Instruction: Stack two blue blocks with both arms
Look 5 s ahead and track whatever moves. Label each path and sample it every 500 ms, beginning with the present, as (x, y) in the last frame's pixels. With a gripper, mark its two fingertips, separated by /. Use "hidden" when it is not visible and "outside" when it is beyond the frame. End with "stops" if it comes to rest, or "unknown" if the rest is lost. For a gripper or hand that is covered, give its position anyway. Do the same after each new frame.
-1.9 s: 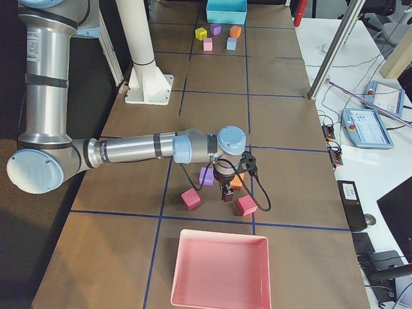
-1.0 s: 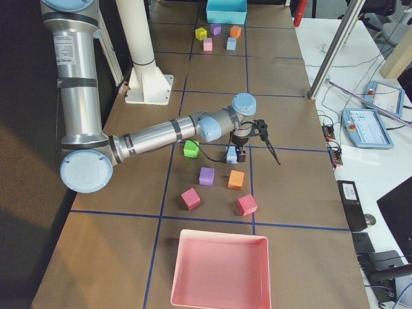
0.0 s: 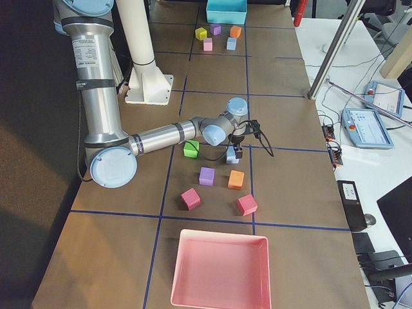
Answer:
light blue block: (232, 154) (234, 152) (236, 146) (236, 110) (236, 88) stops
left gripper: (239, 158)/(237, 153) (238, 156)/(237, 150) (237, 151)/(236, 145) (236, 114)/(237, 109) (236, 91)/(238, 87) (239, 90)/(240, 86) (241, 88)/(242, 85) (249, 93)/(251, 90) (258, 121)/(260, 117) (241, 183)/(239, 179) (229, 201)/(226, 196)

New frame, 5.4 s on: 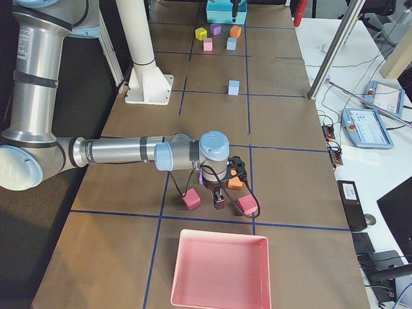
light blue block: (231, 44) (231, 44) (231, 44) (234, 45) (238, 48) (236, 62) (233, 75) (232, 80) stops
right gripper: (234, 22)/(234, 19) (229, 37)/(231, 34) (228, 45)/(230, 42) (231, 48)/(233, 44) (235, 51)/(237, 47) (233, 65)/(235, 61) (231, 79)/(232, 74) (232, 81)/(234, 77) (236, 77)/(238, 74) (236, 52)/(238, 49) (235, 18)/(236, 15)

